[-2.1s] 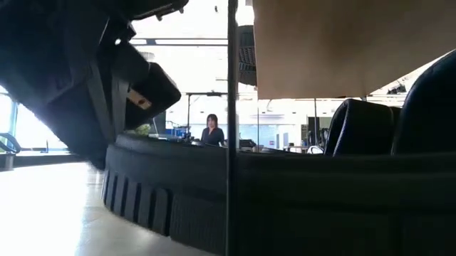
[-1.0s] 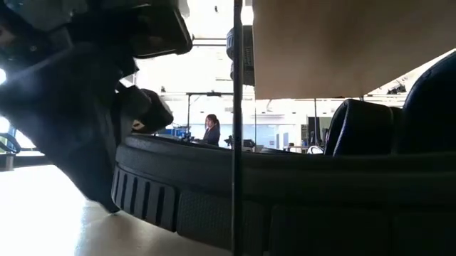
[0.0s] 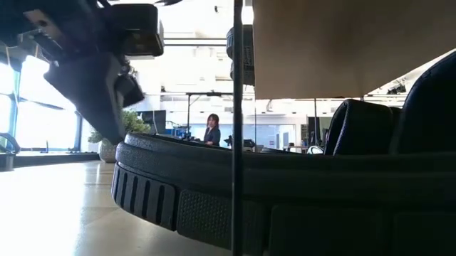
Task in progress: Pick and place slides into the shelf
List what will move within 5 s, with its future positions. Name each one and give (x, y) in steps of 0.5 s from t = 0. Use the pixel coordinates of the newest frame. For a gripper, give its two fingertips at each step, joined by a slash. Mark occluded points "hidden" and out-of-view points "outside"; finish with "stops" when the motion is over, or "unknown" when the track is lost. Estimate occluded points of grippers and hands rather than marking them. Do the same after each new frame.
black slide sandal: (317, 189) (317, 189) (317, 189) (317, 189) (317, 189) (317, 189) (317, 189) (317, 189) (317, 189) (317, 189) (306, 185)
black slide sandal: (313, 151) (313, 151) (313, 151) (313, 151) (313, 151) (313, 151) (320, 151) (322, 151) (322, 151) (329, 151) (342, 151)
black slide sandal: (313, 41) (313, 41) (313, 41) (313, 41) (313, 41) (316, 39) (323, 35) (328, 32) (330, 30) (330, 30) hidden
wooden shelf with metal frame: (346, 82) (346, 82) (346, 82) (346, 82) (346, 82) (346, 82) (346, 82) (346, 82) (346, 82) (346, 82) (335, 82)
left gripper: (116, 145)/(125, 144) (131, 156)/(136, 153) (129, 162)/(95, 157) (142, 159)/(93, 157) (168, 157)/(113, 155) (191, 157)/(137, 154) (188, 162)/(146, 157) (167, 165)/(148, 159) (152, 162)/(157, 156) (197, 153)/(192, 151) (218, 158)/(212, 154)

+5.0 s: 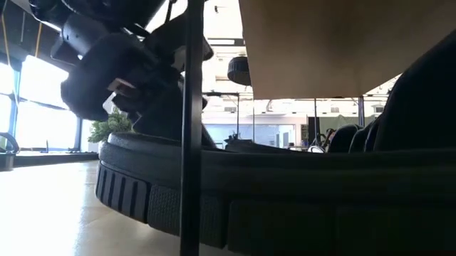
black slide sandal: (306, 185) (306, 185) (306, 185) (306, 185) (306, 185) (306, 185) (306, 185) (306, 185) (307, 182) (308, 178) (309, 175)
left gripper: (218, 158)/(212, 154) (179, 159)/(179, 154) (125, 169)/(137, 162) (102, 172)/(119, 164) (104, 173)/(120, 165) (98, 177)/(114, 168) (92, 178)/(108, 170) (85, 180)/(102, 171) (90, 183)/(110, 173) (98, 187)/(121, 175) (105, 191)/(132, 176)

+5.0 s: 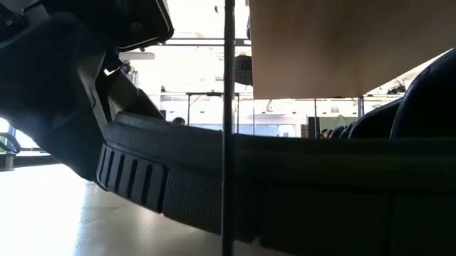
black slide sandal: (309, 175) (309, 179) (309, 184) (308, 186) (304, 180) (300, 179) (295, 177) (296, 169) (295, 168) (294, 178) (319, 192)
black slide sandal: (338, 151) (337, 151) (337, 151) (336, 151) (337, 151) (337, 151) (337, 151) (337, 151) (337, 151) (339, 151) (348, 148)
wooden shelf with metal frame: (342, 82) (342, 82) (341, 82) (340, 82) (336, 82) (336, 82) (336, 82) (336, 82) (336, 82) (340, 82) (351, 82)
left gripper: (105, 191)/(132, 176) (101, 193)/(129, 178) (97, 195)/(125, 180) (94, 199)/(122, 183) (91, 208)/(120, 189) (73, 209)/(106, 190) (56, 207)/(94, 189) (55, 197)/(92, 182) (56, 199)/(92, 182) (78, 214)/(105, 192) (75, 218)/(89, 199)

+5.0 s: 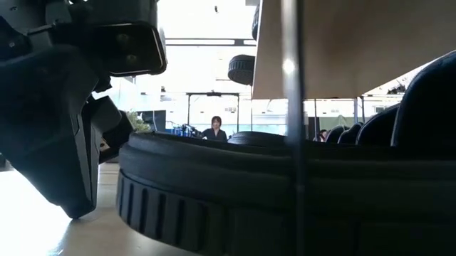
black slide sandal: (319, 192) (321, 193) (323, 191) (326, 189) (328, 188) (328, 189) (330, 195) (333, 202) (336, 210) (341, 210) (343, 210)
black slide sandal: (348, 148) (348, 148) (349, 148) (349, 148) (350, 148) (350, 148) (351, 148) (354, 148) (356, 148) (359, 148) (360, 148)
wooden shelf with metal frame: (351, 82) (352, 82) (353, 82) (353, 82) (353, 82) (353, 82) (355, 82) (358, 82) (360, 82) stops
left gripper: (75, 218)/(89, 199) (134, 166)/(100, 160) (144, 161)/(103, 159) (155, 155)/(106, 157) (163, 152)/(108, 156) (169, 151)/(109, 156) (172, 162)/(111, 160) (175, 175)/(113, 166) (178, 189)/(115, 171) (192, 182)/(114, 172) (198, 180)/(114, 173)

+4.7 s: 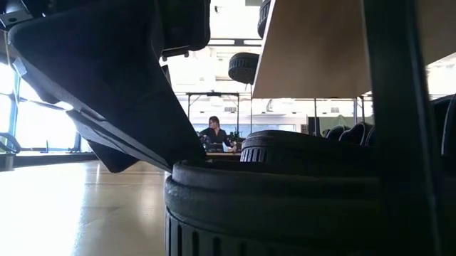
black slide sandal: (343, 210) (343, 206) (342, 201) stops
left gripper: (198, 179)/(114, 173) (198, 172)/(119, 163) (186, 152)/(135, 143) (176, 139)/(151, 132) (185, 136)/(150, 129) (185, 133)/(134, 134) (198, 115)/(147, 127) (200, 74)/(156, 102) (202, 33)/(166, 76) (210, 0)/(174, 55) (244, 1)/(179, 55)

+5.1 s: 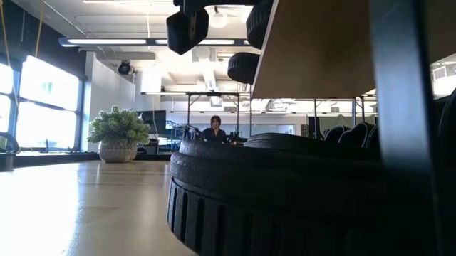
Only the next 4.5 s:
black slide sandal: (333, 26) (326, 36) (323, 39) (320, 42) stops
left gripper: (251, 1)/(180, 55) (247, 22)/(173, 55) (240, 28)/(169, 52) (229, 34)/(163, 51) (204, 42)/(145, 51) (179, 50)/(128, 51) (168, 92)/(148, 96) (169, 94)/(155, 104) (171, 94)/(157, 105) (175, 110)/(154, 115)
right gripper: outside outside outside outside outside outside (425, 88)/(421, 86) (401, 101)/(398, 98) (396, 115)/(386, 107) (404, 133)/(390, 127)

